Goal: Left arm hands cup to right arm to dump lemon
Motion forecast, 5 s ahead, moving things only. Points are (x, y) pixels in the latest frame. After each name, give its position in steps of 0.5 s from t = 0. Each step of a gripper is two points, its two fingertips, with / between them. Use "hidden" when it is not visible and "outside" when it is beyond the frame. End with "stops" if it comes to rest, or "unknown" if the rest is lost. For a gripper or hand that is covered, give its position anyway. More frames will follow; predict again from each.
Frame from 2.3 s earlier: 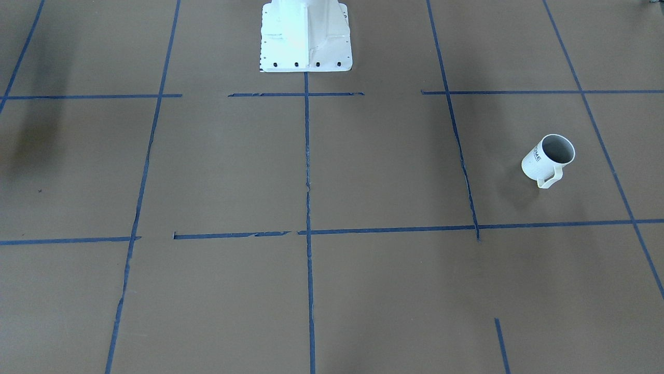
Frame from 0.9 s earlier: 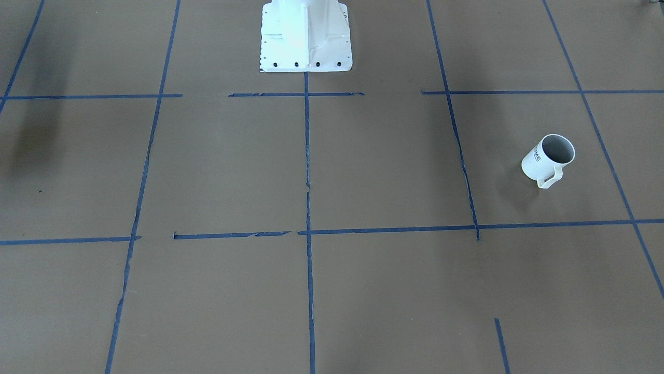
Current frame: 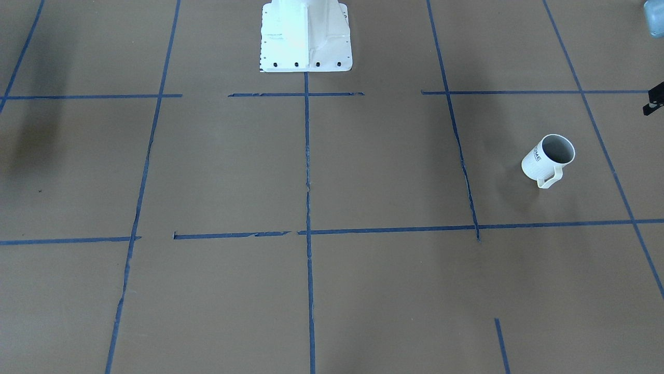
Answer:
white mug: (548, 160) (548, 160) (548, 160) (545, 161) (539, 163) (533, 165) (505, 166) (451, 165) (399, 159) (346, 150) (309, 138)
robot's left gripper: outside/(645, 113) (649, 129)/(612, 127) (617, 141)/(582, 139) (598, 149)/(565, 146) (577, 156)/(557, 154) (561, 157)/(559, 157) (532, 166)/(530, 166) (458, 157)/(456, 157) (396, 143)/(394, 144) (350, 140)/(348, 141) (319, 120)/(317, 121)
robot's right gripper: outside outside outside outside outside outside (19, 114)/outside (107, 130)/(67, 149) (197, 121)/(158, 142) (268, 92)/(230, 113) (297, 93)/(259, 108)

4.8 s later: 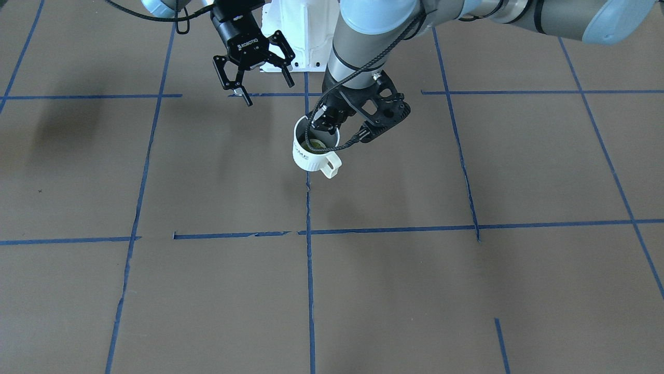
white mug: (315, 145) (299, 127) (287, 112) (286, 109) (285, 105) (277, 103) (266, 101) (215, 101) (139, 101) (83, 102) hidden
yellow lemon: (317, 145) (301, 127) (288, 112) (286, 108) (284, 104) (276, 104) (266, 105) hidden hidden hidden hidden
robot's left gripper: (331, 129)/(330, 130) (309, 107)/(308, 108) (305, 98)/(303, 99) (305, 94)/(303, 95) (302, 88)/(300, 89) (303, 85)/(295, 88) (320, 61)/(285, 72) (335, 57)/(296, 69) (344, 62)/(305, 75) stops
robot's right gripper: (292, 88)/(254, 106) (302, 97)/(263, 111) (305, 98)/(266, 112) (304, 100)/(265, 114) (301, 104)/(266, 116) (300, 105)/(265, 117) (296, 105)/(261, 117) (237, 101)/(198, 112) (165, 104)/(126, 116) (93, 107)/(58, 121) (31, 106)/(3, 122)

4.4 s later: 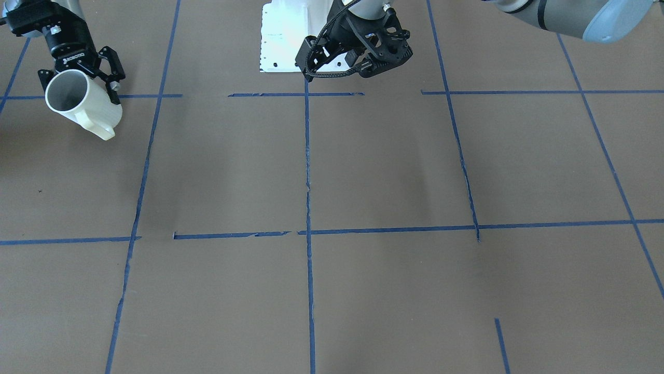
robot's left gripper: (346, 64)/(308, 77) (347, 65)/(309, 78) (347, 67)/(309, 80) (347, 68)/(309, 81) (347, 69)/(309, 82) (347, 69)/(309, 82) (348, 70)/(310, 83) (350, 75)/(312, 88) stops
robot's right gripper: (114, 106)/(77, 119) (48, 108)/(19, 125) outside outside outside outside outside outside outside outside outside

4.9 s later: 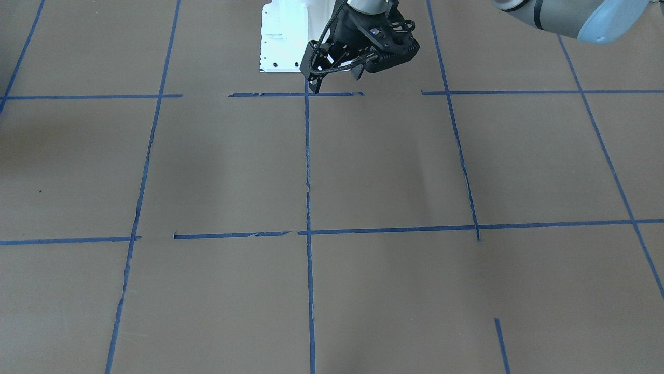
white mug: hidden hidden hidden hidden hidden (76, 188) (147, 192) (216, 189) (269, 180) (286, 181) (297, 184)
robot's left gripper: (353, 78)/(315, 90) (354, 80)/(316, 92) (356, 81)/(317, 94) (359, 81)/(321, 94) (365, 80)/(328, 94) (368, 82)/(331, 95) (376, 91)/(338, 105) (387, 108)/(349, 124) (374, 122)/(335, 141) (346, 132)/(304, 152) (345, 145)/(302, 162)
robot's right gripper: outside outside outside outside outside (79, 173)/(70, 190) (168, 200)/(135, 212) (257, 187)/(219, 196) (297, 184)/(258, 189) (313, 189)/(275, 193) (317, 188)/(278, 192)

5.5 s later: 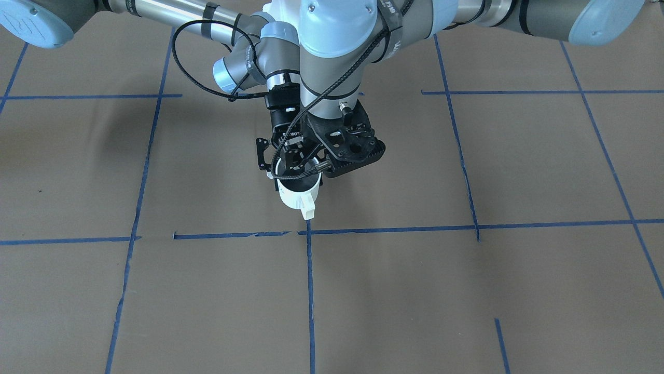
white mug: (299, 183) (299, 182) (299, 182) (298, 182) (298, 182) (297, 178) (356, 165) (434, 150) (505, 138) (534, 143) (552, 148)
robot's left gripper: (340, 157)/(302, 171) (336, 163)/(302, 176) (329, 166)/(306, 174) (319, 169)/(317, 170) (318, 168)/(316, 169) (321, 162)/(319, 162) (382, 154)/(380, 155) (468, 136)/(466, 136) (527, 130)/(526, 130) (566, 134)/(564, 134) (574, 144)/(573, 144)
robot's right gripper: (318, 186)/(280, 191) (319, 185)/(280, 190) (319, 185)/(280, 190) (319, 184)/(278, 189) (317, 186)/(274, 191) (312, 188)/(272, 193) (299, 183)/(259, 189) (243, 180)/(202, 188) (166, 179)/(123, 191) (92, 174)/(46, 188) (69, 169)/(21, 184)

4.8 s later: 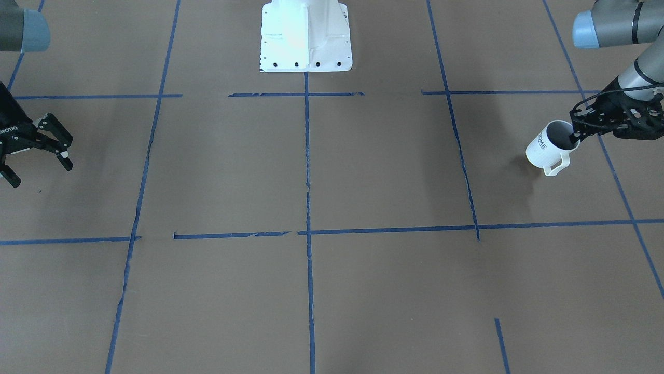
robot's left gripper: (573, 142)/(571, 141) (574, 146)/(572, 146) (572, 150)/(570, 150) (571, 151)/(567, 151) (595, 145)/(564, 143) (656, 125)/(613, 122) outside/(653, 100) outside/(654, 98) outside/(659, 97) outside outside
robot's right gripper: (72, 170)/(24, 185) (66, 167)/(18, 183) (62, 165)/(14, 181) (61, 164)/(13, 180) (40, 155)/outside outside outside outside outside outside outside

